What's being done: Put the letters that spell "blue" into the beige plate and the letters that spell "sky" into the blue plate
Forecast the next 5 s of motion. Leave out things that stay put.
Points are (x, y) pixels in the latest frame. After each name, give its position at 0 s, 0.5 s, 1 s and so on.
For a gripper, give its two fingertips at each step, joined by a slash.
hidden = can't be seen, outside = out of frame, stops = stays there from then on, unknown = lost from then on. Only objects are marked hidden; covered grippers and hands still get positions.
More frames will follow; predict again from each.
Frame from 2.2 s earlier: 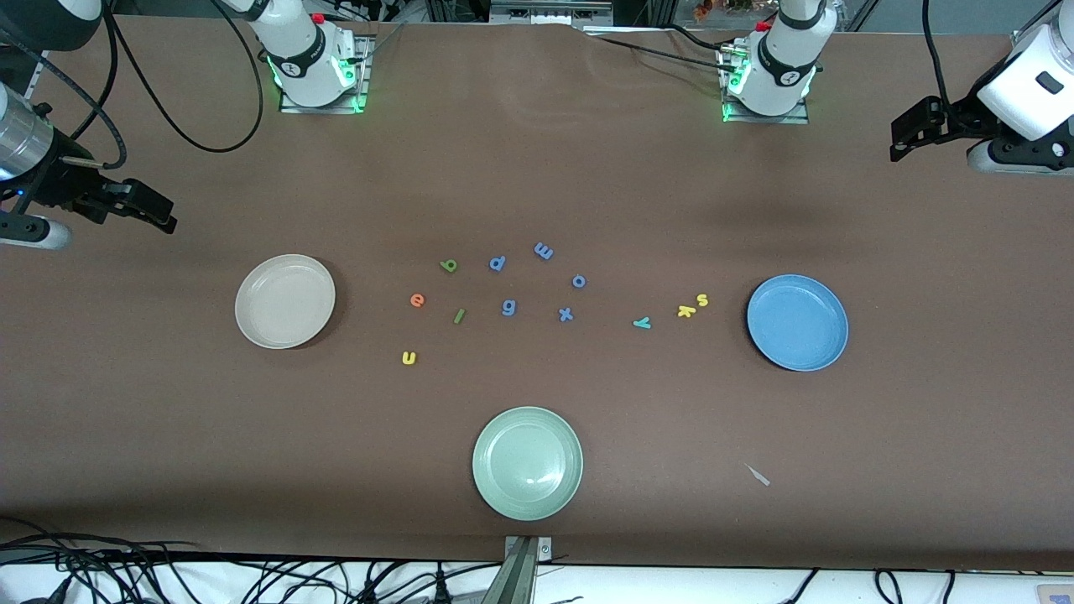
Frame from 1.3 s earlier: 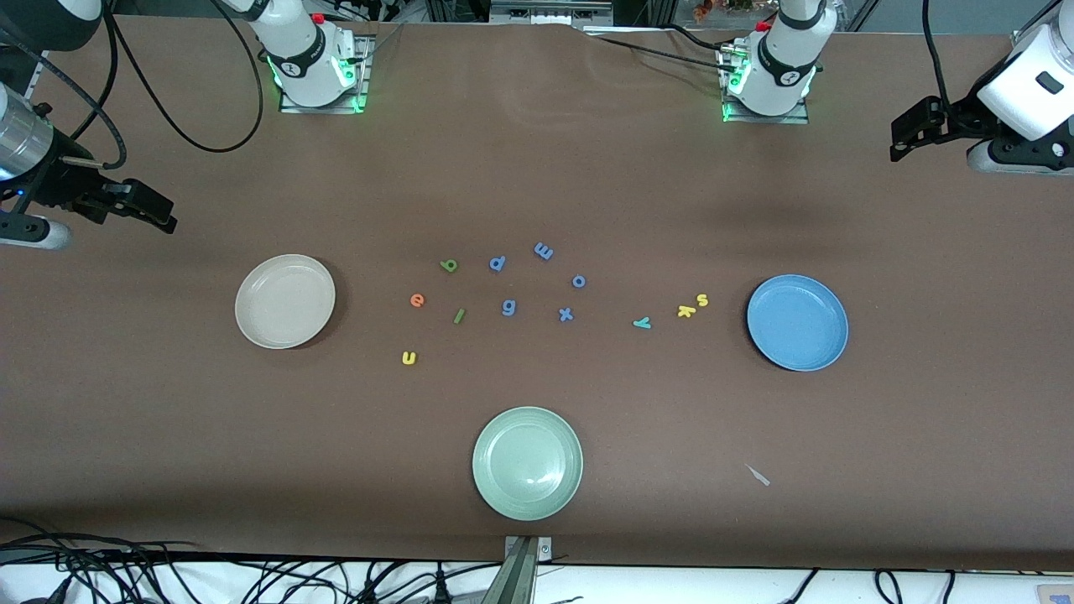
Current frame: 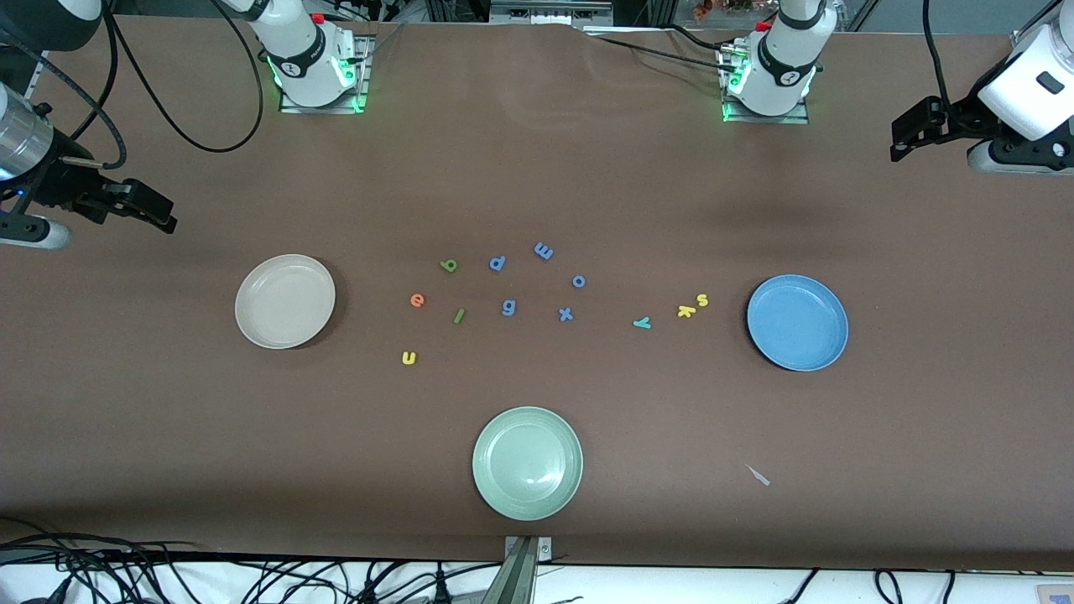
robot's left gripper: (894, 154)/(964, 158) (895, 154)/(964, 158) (895, 154)/(964, 158) (877, 159)/(943, 165) (807, 235)/(867, 244) (750, 269)/(802, 280) (715, 291)/(762, 302) (694, 302)/(737, 313) (689, 289)/(726, 298) (691, 294)/(717, 300) (691, 295)/(713, 301)
robot's right gripper: (108, 219)/(171, 228) (108, 219)/(171, 228) (119, 227)/(181, 234) (205, 290)/(262, 293) (326, 325)/(374, 330) (371, 339)/(413, 347) (380, 352)/(421, 359) (396, 361)/(417, 365) (400, 363)/(413, 365) (377, 352)/(392, 354) (305, 335)/(320, 334)

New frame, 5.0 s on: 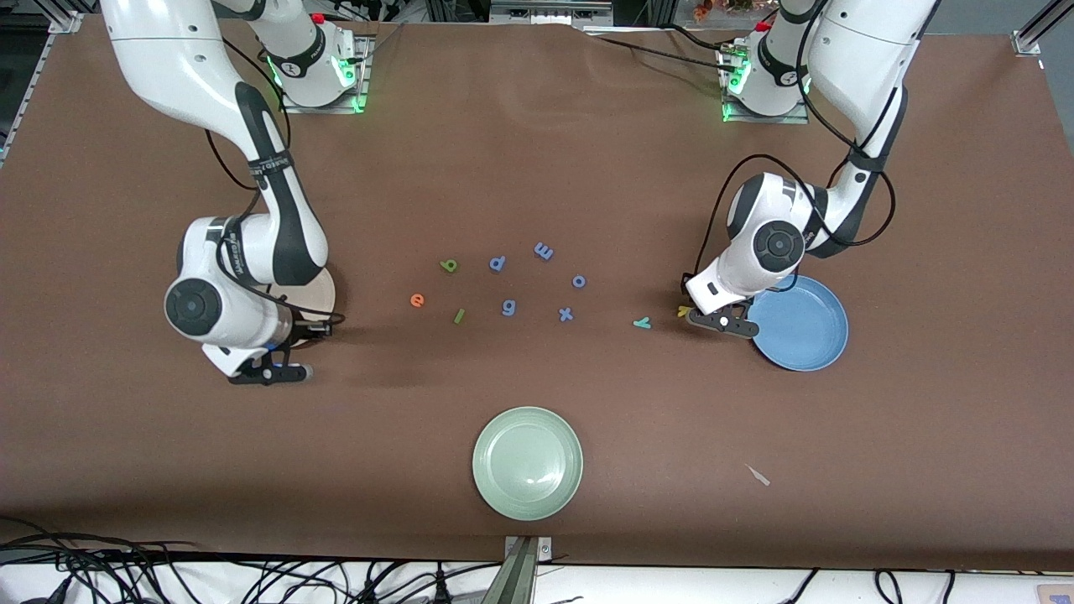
orange letter e: (416, 300) (416, 300) (416, 300) hidden hidden hidden hidden hidden hidden hidden (289, 319)
robot's left gripper: (691, 295)/(713, 301) (694, 299)/(709, 303) (697, 304)/(708, 306) (755, 312)/(767, 316) (759, 310)/(784, 318) (698, 309)/(733, 319) (676, 313)/(709, 322) (673, 316)/(699, 323) (677, 317)/(695, 323) stops
robot's right gripper: (306, 336)/(321, 335) (285, 309)/(303, 307) (308, 304)/(353, 304) (371, 302)/(414, 306) (389, 302)/(430, 307) (399, 302)/(431, 306) (411, 304)/(424, 305) (365, 310)/(378, 311) (287, 314)/(300, 314) (288, 312)/(326, 316) (375, 321)/(417, 333)

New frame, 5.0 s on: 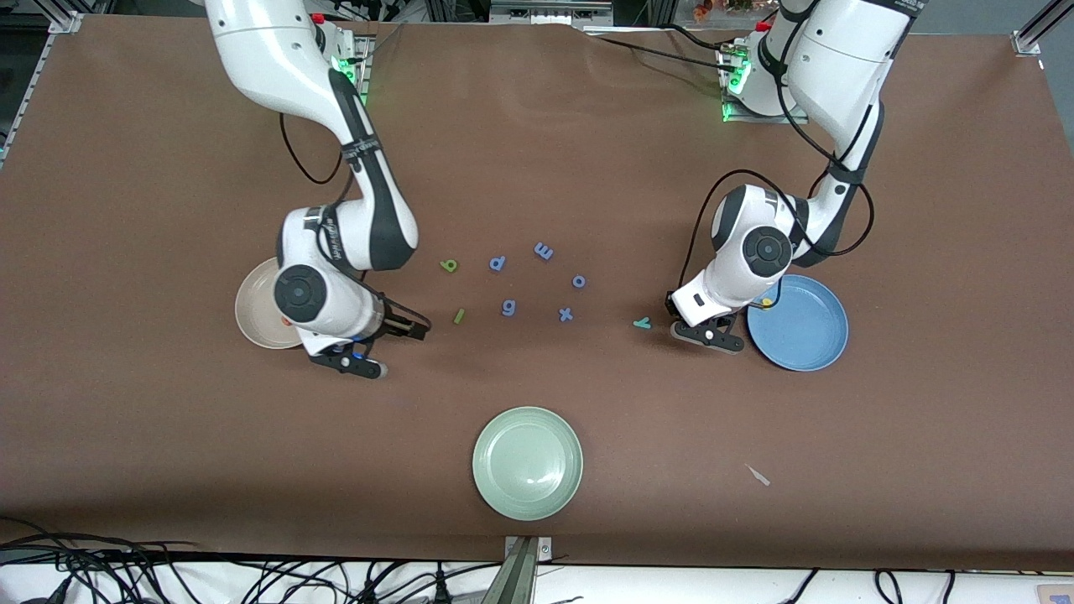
green letter l: (458, 315) (458, 315) hidden hidden hidden hidden (316, 285) hidden hidden hidden (322, 287)
robot's left gripper: (678, 318)/(689, 321) (681, 319)/(685, 320) (685, 318)/(689, 319) (741, 316)/(745, 317) (777, 318)/(786, 321) (723, 307)/(759, 321) (631, 307)/(666, 316) (620, 315)/(654, 323) (629, 318)/(646, 323) (634, 321)/(652, 325) (742, 318)/(760, 324)
robot's right gripper: (372, 321)/(415, 333) (417, 322)/(456, 339) (439, 314)/(476, 331) (456, 318)/(466, 323) (438, 316)/(441, 317) (330, 309)/(335, 309) (293, 298)/(297, 298) (310, 288)/(339, 290) (374, 274)/(417, 283) (416, 266)/(455, 281) (427, 263)/(466, 277)

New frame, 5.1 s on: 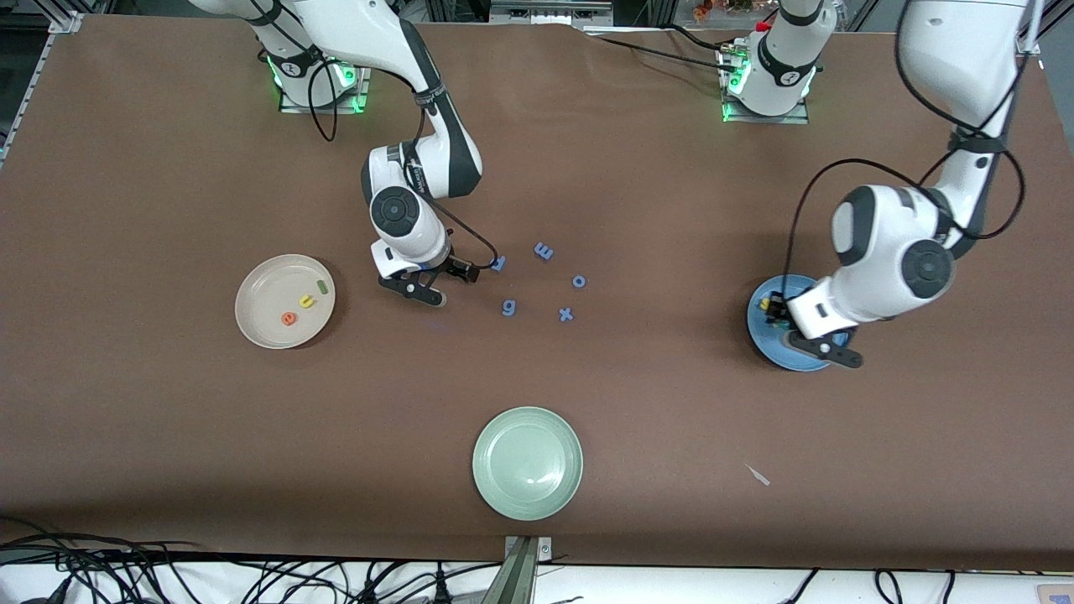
robot's left gripper: (769, 318)/(787, 324) (782, 309)/(808, 320) (789, 290)/(832, 307) (833, 238)/(888, 259) (896, 194)/(958, 215) (928, 170)/(995, 186) (915, 170)/(980, 184) (929, 156)/(996, 167) (939, 157)/(1009, 166) stops
robot's right gripper: (428, 264)/(465, 278) (437, 266)/(463, 276) (442, 268)/(457, 273) (416, 266)/(432, 270) (332, 277)/(349, 280) (269, 283)/(289, 285) (271, 278)/(317, 280) (270, 255)/(323, 257) (226, 234)/(286, 230) (138, 204)/(205, 199) (76, 201)/(145, 201)

